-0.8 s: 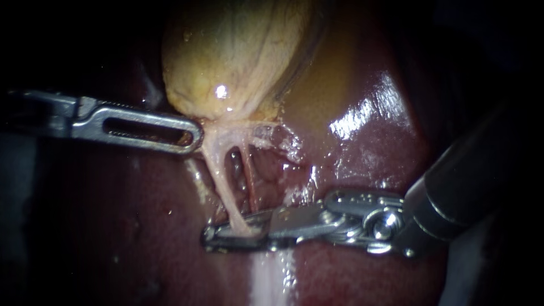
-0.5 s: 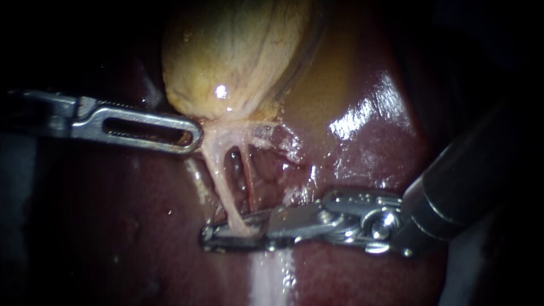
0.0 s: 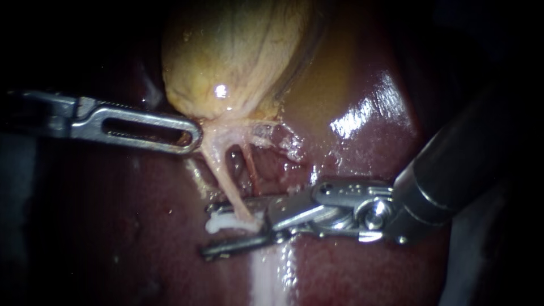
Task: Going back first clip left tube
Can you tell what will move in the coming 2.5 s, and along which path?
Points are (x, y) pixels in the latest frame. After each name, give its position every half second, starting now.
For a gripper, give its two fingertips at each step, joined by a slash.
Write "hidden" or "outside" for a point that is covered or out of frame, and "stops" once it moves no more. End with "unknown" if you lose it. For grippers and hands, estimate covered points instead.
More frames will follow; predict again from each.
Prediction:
white surgical clip: (233, 222) (235, 223) (236, 224) (238, 225) (240, 226) (245, 229)
left gripper: (202, 138)/(201, 132) (202, 138)/(200, 132) (202, 138)/(200, 132) (203, 139)/(202, 133) (208, 141)/(207, 135) (242, 152)/(241, 144)
right gripper: (207, 207)/(202, 253) (229, 192)/(226, 240) (257, 176)/(256, 225) (300, 153)/(302, 205) (319, 147)/(319, 202) (320, 149)/(320, 204)

